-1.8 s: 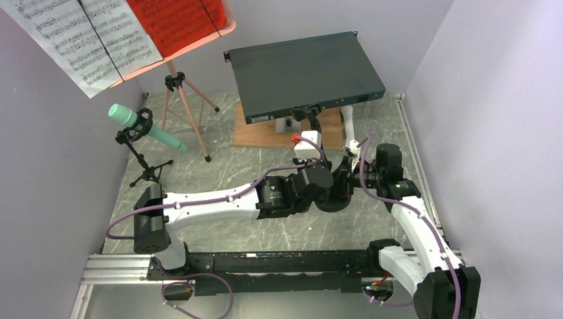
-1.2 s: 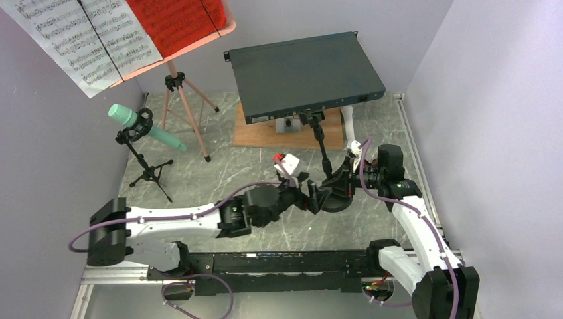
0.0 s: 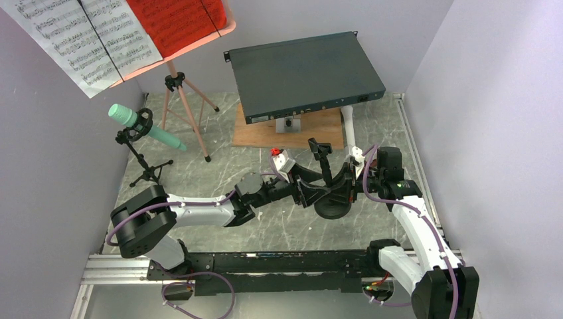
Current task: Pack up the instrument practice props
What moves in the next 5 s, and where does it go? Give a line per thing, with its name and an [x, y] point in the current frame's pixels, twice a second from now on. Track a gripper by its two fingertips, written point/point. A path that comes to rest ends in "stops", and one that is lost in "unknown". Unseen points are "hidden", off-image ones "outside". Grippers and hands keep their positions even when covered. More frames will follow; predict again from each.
black round-base microphone stand: [330, 182] [330, 182] [330, 182] [314, 189] [310, 192] [308, 194] [308, 194] [308, 194] [317, 190] [357, 168] [383, 140]
robot's left gripper: [323, 176]/[330, 190] [324, 172]/[331, 185] [332, 174]/[332, 174] [322, 183]/[323, 187] [315, 187]/[317, 192] [296, 184]/[306, 200] [266, 198]/[280, 214] [264, 198]/[278, 213] [264, 198]/[278, 212] [260, 199]/[274, 213] [257, 201]/[272, 215]
robot's right gripper: [320, 193]/[320, 190] [320, 194]/[320, 190] [320, 193]/[320, 189] [320, 201]/[322, 180] [321, 202]/[324, 180] [322, 204]/[324, 180] [315, 202]/[314, 179] [306, 194]/[306, 181] [311, 191]/[311, 186] [353, 166]/[355, 161] [388, 130]/[392, 128]

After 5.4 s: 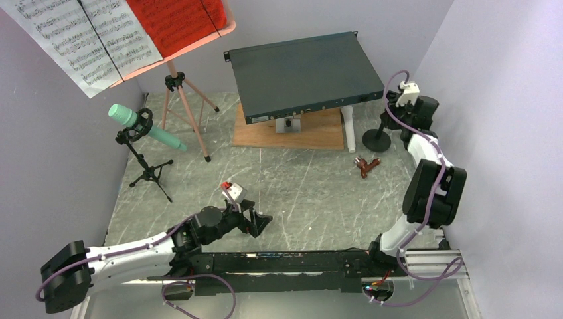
black round-base microphone stand: [382, 126] [383, 112] stops
robot's left gripper: [255, 203]/[271, 216] [253, 203]/[271, 217] [256, 201]/[274, 215] [238, 182]/[261, 195] [215, 174]/[242, 184] [178, 139]/[212, 148] [163, 130]/[196, 139] [139, 116]/[163, 122] [148, 112]/[158, 115] [146, 114]/[156, 117] [145, 117]/[146, 117]
robot's right gripper: [383, 115]/[388, 114] [383, 102]/[389, 102] [391, 115]/[410, 115] [370, 155]/[387, 146] [354, 175]/[364, 165] [352, 178]/[362, 166] [351, 179]/[361, 167] stops

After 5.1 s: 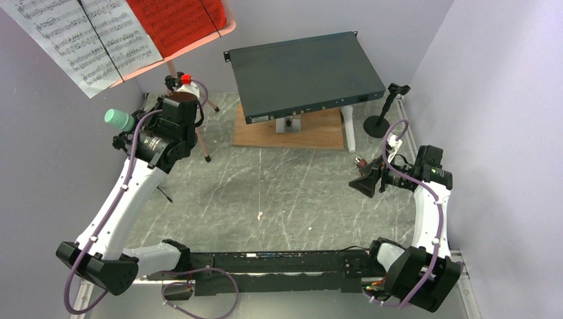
mint green microphone: [142, 131] [182, 133] [240, 135] [284, 143] [301, 144] [301, 144] [301, 144] [300, 142] [298, 135] [296, 122] [296, 117]
black tripod stand with shock mount: [142, 158] [181, 158] [239, 158] [277, 160] [285, 159] stops
robot's left gripper: [145, 118]/[146, 118] [178, 112]/[178, 113] [239, 122]/[239, 122] [300, 133]/[300, 133] [309, 133]/[311, 137] [305, 131]/[321, 155] [245, 119]/[274, 140] [266, 115]/[292, 123] [272, 114]/[294, 116] [282, 108]/[299, 110] [294, 110]/[304, 113]
robot's right gripper: [349, 182]/[359, 170] [349, 182]/[359, 170] [349, 182]/[359, 170] [349, 183]/[359, 170] [349, 184]/[358, 171] [348, 186]/[357, 172] [334, 192]/[337, 171] [314, 183]/[316, 164] [306, 167]/[306, 159] [301, 157]/[301, 149] [300, 154]/[300, 147]

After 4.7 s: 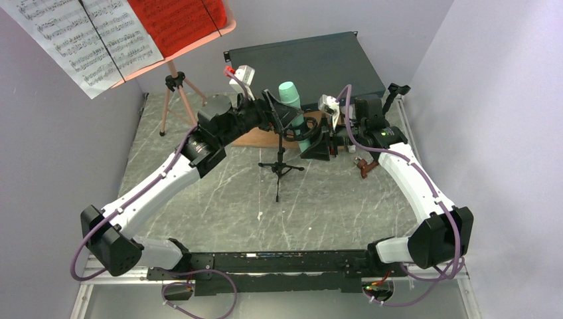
mint green microphone: [296, 117] [296, 116] [285, 90] [278, 67] [299, 78] [323, 100] [343, 130] [362, 159] [380, 162] [381, 142] [380, 129]
robot's left gripper: [285, 107]/[301, 110] [298, 111]/[302, 112] [290, 91]/[297, 95] [279, 57]/[287, 62] [301, 66]/[305, 73] [329, 93]/[332, 98] [315, 105]/[326, 123] [256, 137]/[271, 165] [229, 155]/[249, 176] [217, 152]/[239, 172] [214, 151]/[236, 170]
robot's right gripper: [300, 155]/[300, 148] [300, 154]/[300, 147] [313, 171]/[315, 150] [325, 143]/[328, 114] [324, 129]/[327, 99] [320, 122]/[321, 115] [340, 137]/[342, 129] [357, 171]/[361, 164] [376, 172]/[380, 170] [375, 152]/[381, 153] [374, 135]/[380, 137]

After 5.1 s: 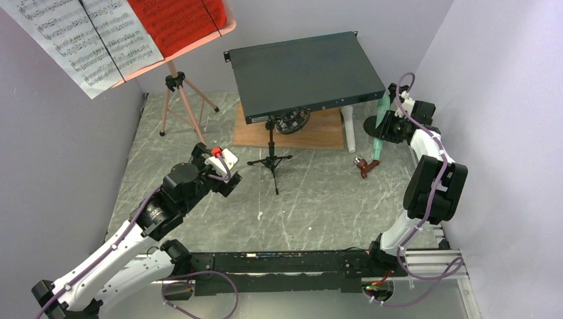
mint green microphone: [380, 126] [368, 130] [366, 131] [362, 136] stops
black tripod stand with shock mount: [279, 147] [279, 147] [279, 147] [279, 147] [279, 147] [279, 147] [279, 147] [279, 148] [283, 154] [294, 168] [304, 170]
robot's left gripper: [214, 151]/[236, 170] [212, 150]/[235, 170] [211, 150]/[234, 169] [214, 151]/[237, 171] [231, 156]/[250, 177] [251, 154]/[269, 171] [264, 137]/[282, 152] [271, 129]/[282, 137] [283, 138]/[284, 139] [300, 154]/[300, 155] [312, 162]/[312, 163]
robot's right gripper: [372, 134]/[379, 136] [362, 132]/[369, 133] [362, 135]/[370, 136] [361, 136]/[370, 137] [359, 145]/[368, 143] [351, 165]/[362, 153] [349, 169]/[358, 155] [349, 170]/[358, 156] [348, 171]/[356, 156] [334, 179]/[338, 161] [325, 186]/[325, 168]

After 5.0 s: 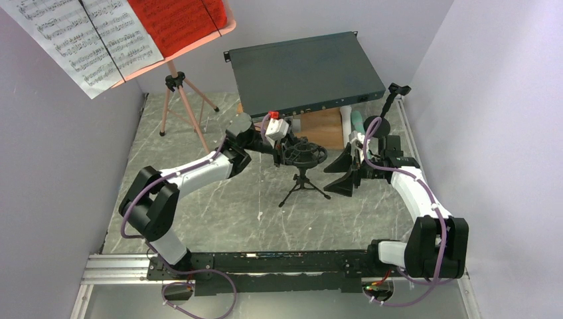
black tripod stand with shock mount: [304, 170] [309, 175] [313, 181] stops
robot's left gripper: [315, 160]/[314, 162] [326, 174]/[325, 176] [325, 174]/[324, 178] [312, 164]/[311, 190] [305, 161]/[319, 183] [317, 164]/[319, 166] [313, 163]/[314, 163] [321, 169]/[321, 169] [325, 171]/[325, 171] stops

